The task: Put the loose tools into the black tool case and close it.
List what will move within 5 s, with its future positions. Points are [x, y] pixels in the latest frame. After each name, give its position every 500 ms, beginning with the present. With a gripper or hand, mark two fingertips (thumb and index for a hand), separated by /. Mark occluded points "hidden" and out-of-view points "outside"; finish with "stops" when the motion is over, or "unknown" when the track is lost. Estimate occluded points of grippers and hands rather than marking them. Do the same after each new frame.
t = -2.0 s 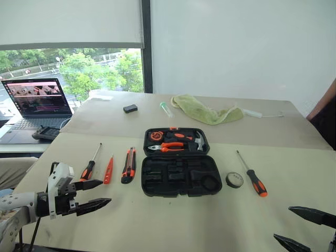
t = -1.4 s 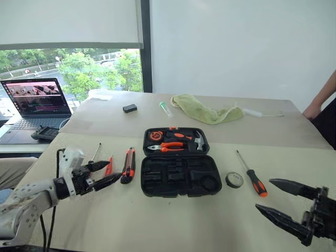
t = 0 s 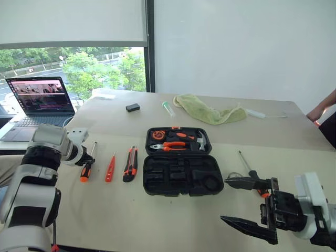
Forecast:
black and orange screwdriver: [88, 165] [123, 160] [169, 154] [171, 157] [172, 159] [173, 158] [174, 158] [174, 158] [173, 160] stops
left gripper: [87, 164]/[94, 162] [122, 159]/[127, 160] [170, 153]/[171, 157] [168, 155]/[170, 160] [168, 153]/[169, 160] [172, 138]/[171, 142] [185, 152]/[184, 155] [187, 150]/[186, 154] [184, 154]/[184, 157] [182, 157]/[182, 160] [184, 152]/[183, 156]
right gripper: [224, 181]/[220, 217] [229, 181]/[222, 214] [236, 182]/[224, 212] [249, 185]/[235, 213] [258, 188]/[243, 213] [256, 188]/[240, 214] [252, 189]/[236, 216] [252, 192]/[236, 218] [253, 191]/[236, 217] [252, 185]/[233, 205] [250, 183]/[230, 203]
person's hand: [313, 122]/[307, 119] [313, 122]/[308, 119] [317, 123]/[311, 120] [318, 124]/[312, 121] [319, 125]/[313, 122] [318, 124]/[312, 121] [320, 125]/[314, 122] [321, 126]/[315, 122] [319, 128]/[313, 124] stops

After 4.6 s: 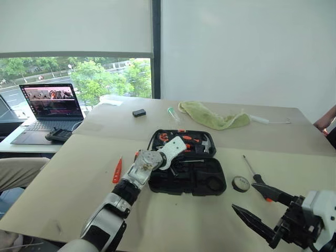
black and orange screwdriver: [175, 161] [174, 161] [172, 160] [174, 160] [175, 161] [174, 162] [171, 161] [171, 161] [170, 160] [166, 159] [167, 159]
black and orange screwdriver: [259, 182] [258, 181] [257, 179] [260, 180] [261, 181] [259, 180] [257, 178] [257, 178] [248, 172] [205, 150] [189, 162]
orange voltage tester pen: [118, 171] hidden hidden hidden [116, 170] hidden [112, 171] [111, 171] [111, 171] [107, 172] [107, 170]
orange and black utility knife: [137, 167] [135, 167] [133, 166] [135, 166] [136, 166] [135, 167] [132, 167] [131, 166] [131, 167] [127, 167] [129, 164]
roll of black tape: [240, 184] [240, 183] [239, 182] [241, 183] [242, 183] [240, 183] [238, 181] [238, 181] [237, 180] [232, 177] [236, 178]
black tool case: [186, 164] [184, 163] [183, 162] [185, 162] [186, 162] [185, 162] [182, 161] [182, 161] [181, 161] stops
left gripper: [182, 157]/[182, 161] [184, 151]/[183, 154] [186, 144]/[185, 148] [175, 152]/[175, 155] [177, 155]/[177, 158] [172, 152]/[171, 156] [170, 148]/[170, 159] [180, 159]/[180, 182] [176, 159]/[179, 181] [152, 155]/[156, 175] [131, 159]/[134, 178]
right gripper: [251, 184]/[232, 205] [250, 182]/[230, 203] [248, 181]/[228, 201] [244, 182]/[225, 202] [245, 184]/[226, 204] [253, 181]/[230, 198] [262, 176]/[244, 187] [261, 178]/[257, 183] [247, 171]/[244, 175] [204, 147]/[206, 153] [198, 160]/[198, 166]
person's hand: [321, 131]/[314, 127] [319, 128]/[313, 124] [318, 125]/[312, 121] [321, 126]/[315, 122] [322, 127]/[317, 123] [320, 127]/[314, 123] [316, 124]/[310, 120] [316, 123]/[310, 119] [315, 122]/[309, 118] [308, 117]/[301, 113] [313, 117]/[307, 113]

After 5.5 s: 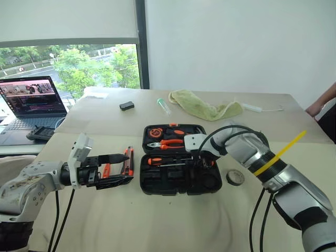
black and orange screwdriver: [191, 164] [189, 172] [188, 171] [187, 172] [187, 173] [188, 173] [190, 173] stops
orange voltage tester pen: [107, 170] [106, 170] [106, 171] [106, 172] [106, 173] [107, 172] [109, 171] [108, 170] [108, 170] [106, 171] [125, 157]
black tool case: [178, 161] [175, 165] [175, 165] [173, 166] [173, 167] [174, 167] [176, 167] stops
left gripper: [130, 158]/[134, 177] [133, 159]/[137, 178] [136, 157]/[142, 176] [136, 158]/[143, 176] [135, 159]/[142, 179] [137, 159]/[145, 178] [129, 154]/[143, 164] [113, 155]/[126, 157] [105, 162]/[116, 162] [104, 169]/[111, 169] [127, 149]/[129, 151]
right gripper: [200, 162]/[199, 167] [188, 166]/[187, 173] [179, 159]/[178, 164] [175, 164]/[174, 168] [174, 162]/[173, 165] [193, 153]/[189, 160] [214, 167]/[200, 189] [219, 168]/[206, 194] [221, 170]/[209, 198] [220, 172]/[209, 201] [219, 168]/[208, 197]
person's hand: [312, 117]/[306, 113] [324, 131]/[318, 125] outside outside outside outside outside outside outside outside outside

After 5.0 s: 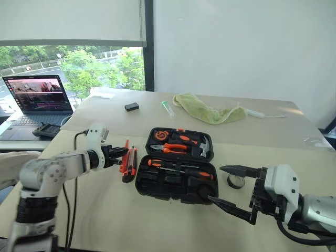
orange voltage tester pen: [125, 157] [150, 166] [158, 167] [163, 172] [167, 172] [165, 171] stops
orange and black utility knife: [131, 165] [137, 162] stops
left gripper: [127, 149]/[129, 151] [153, 162]/[153, 167] [162, 164]/[162, 170] [165, 169]/[166, 175] [169, 167]/[169, 172] [174, 149]/[173, 153] [177, 161]/[176, 164] [173, 168]/[172, 171] [158, 154]/[164, 157] [138, 138]/[152, 140] [132, 159]/[144, 158]
right gripper: [219, 168]/[208, 197] [224, 172]/[211, 199] [227, 178]/[212, 204] [229, 179]/[213, 205] [230, 180]/[214, 207] [230, 180]/[214, 207] [229, 178]/[213, 205] [230, 181]/[214, 207] [228, 178]/[214, 204] [226, 173]/[213, 199] [226, 171]/[214, 198]

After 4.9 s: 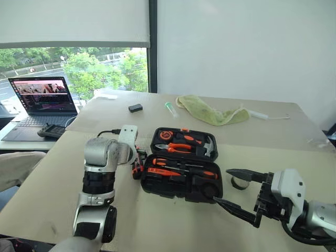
orange voltage tester pen: [164, 172] [164, 172] [163, 172] [163, 173] [165, 173] [165, 173] [166, 175] [166, 175] [167, 176] [166, 180] [169, 180]
orange and black utility knife: [138, 163] [135, 164] [139, 141] [162, 174] [170, 185] [172, 184] [175, 188] [174, 188] [176, 190] [175, 192] [177, 193]
black tool case: [183, 166] [183, 166] [181, 165] [181, 166] [182, 166] [183, 166] [184, 167] [184, 167] [186, 169] [185, 173] [186, 172]
left gripper: [132, 157]/[145, 156] [132, 165]/[140, 165] [141, 135]/[148, 141] [160, 171]/[163, 178] [166, 183]/[167, 192] [169, 181]/[171, 191] [177, 183]/[178, 192] [185, 177]/[185, 181] [187, 179]/[186, 183] [186, 182]/[185, 186] [183, 166]/[182, 170]
right gripper: [226, 171]/[213, 197] [229, 173]/[217, 200] [229, 175]/[217, 203] [232, 181]/[217, 207] [237, 188]/[223, 215] [242, 188]/[227, 217] [241, 187]/[227, 217] [240, 185]/[225, 214] [239, 185]/[224, 213] [238, 186]/[224, 215] [238, 183]/[223, 211]
person's hand: outside outside [328, 136]/[333, 144] [327, 136]/[333, 144] [329, 137]/[334, 144] [329, 137]/[334, 145] [328, 136]/[334, 143] [327, 136]/[334, 144] [330, 140]/[334, 147] [329, 143]/[334, 149] [331, 139]/[335, 144]

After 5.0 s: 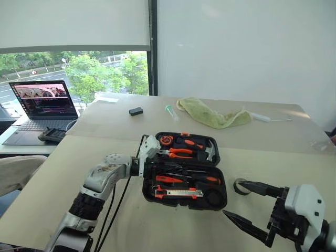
black and orange screwdriver: [200, 178] [200, 178] [200, 178] [199, 177] [198, 176] [197, 176] [196, 175] stops
orange voltage tester pen: [169, 180] [169, 178] [169, 178] [167, 178] [166, 178] [165, 177] [163, 177] stops
orange and black utility knife: [177, 193] [177, 193] [176, 194] [175, 193] [174, 192] [173, 192] [172, 191] stops
roll of black tape: [242, 186] [243, 186] [242, 186] [241, 185] [240, 184] [243, 183] [228, 184] [213, 185] [212, 189] [211, 192] [209, 193]
black tool case: [186, 172] [186, 171] [186, 171] [185, 170] [184, 169] [183, 169] [182, 168] stops
left gripper: [183, 166]/[182, 170] [185, 185]/[184, 188] [185, 185]/[184, 188] [182, 179]/[182, 191] [179, 172]/[181, 193] [176, 167]/[180, 195] [171, 168]/[175, 196] [165, 169]/[172, 196] [165, 163]/[171, 187] [165, 157]/[171, 177] [156, 150]/[167, 163]
right gripper: [238, 183]/[223, 211] [236, 182]/[221, 210] [237, 185]/[222, 212] [239, 183]/[226, 204] [240, 181]/[230, 197] [243, 178]/[235, 192] [226, 179]/[220, 193] [211, 181]/[207, 195] [204, 180]/[201, 191] [197, 180]/[196, 187] [200, 168]/[198, 172]
person's hand: [331, 139]/[335, 144] outside outside outside outside [325, 121]/[320, 125] outside outside outside outside outside

